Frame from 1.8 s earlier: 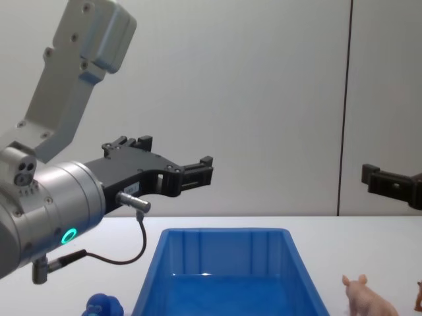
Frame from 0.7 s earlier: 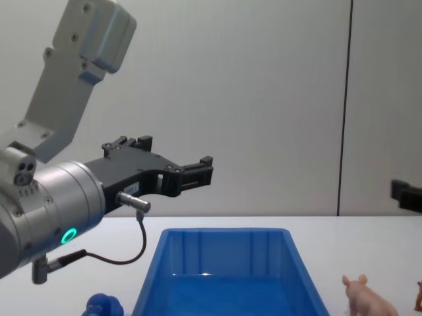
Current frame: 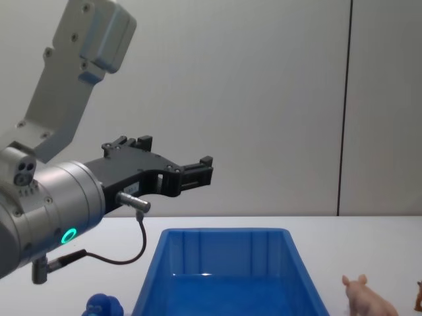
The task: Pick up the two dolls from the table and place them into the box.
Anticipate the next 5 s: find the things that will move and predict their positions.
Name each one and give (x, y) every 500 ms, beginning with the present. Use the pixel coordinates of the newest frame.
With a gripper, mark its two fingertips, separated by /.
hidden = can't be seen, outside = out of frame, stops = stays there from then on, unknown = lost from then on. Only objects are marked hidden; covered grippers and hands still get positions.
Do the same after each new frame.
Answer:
brown toy lion: (421, 296) (421, 296) (420, 296) (409, 250) (370, 210) (283, 255) (234, 288) (194, 313) stops
robot's right gripper: outside outside outside outside (376, 211)/(394, 206) (291, 210)/(310, 204) (264, 217)/(300, 205) (308, 219)/(348, 205) (349, 252)/(389, 237) (358, 298)/(398, 281) outside/(383, 309)

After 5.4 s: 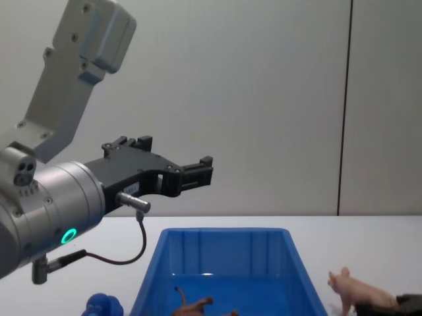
pink toy pig: (363, 298) (355, 242) (309, 203) (226, 287) (223, 285) stops
robot's left gripper: (149, 145)/(205, 165) (149, 145)/(205, 165) (149, 145)/(205, 165) (149, 145)/(205, 165) (149, 145)/(205, 165) (148, 146)/(205, 166) (110, 168)/(167, 190) (64, 224)/(123, 246) (68, 262)/(123, 285) (79, 283)/(127, 307) (87, 295)/(111, 308)
robot's right gripper: (361, 313)/(377, 307) (352, 254)/(368, 248) (305, 214)/(320, 209) (255, 228)/(284, 218) (276, 230)/(313, 214) (322, 227)/(359, 210) (337, 225)/(374, 209) (342, 225)/(378, 208) stops

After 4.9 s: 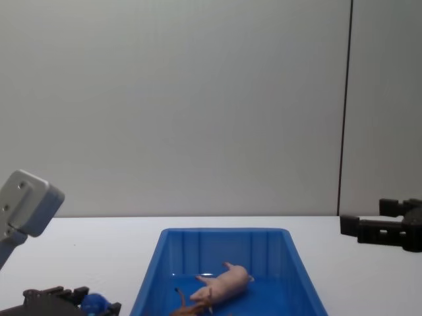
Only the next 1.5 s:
blue toy gorilla: (95, 310) (129, 303) (163, 296) (196, 289)
robot's left gripper: (85, 295)/(115, 311) (97, 260)/(110, 267) (154, 190)/(163, 195) (225, 157)/(255, 173)

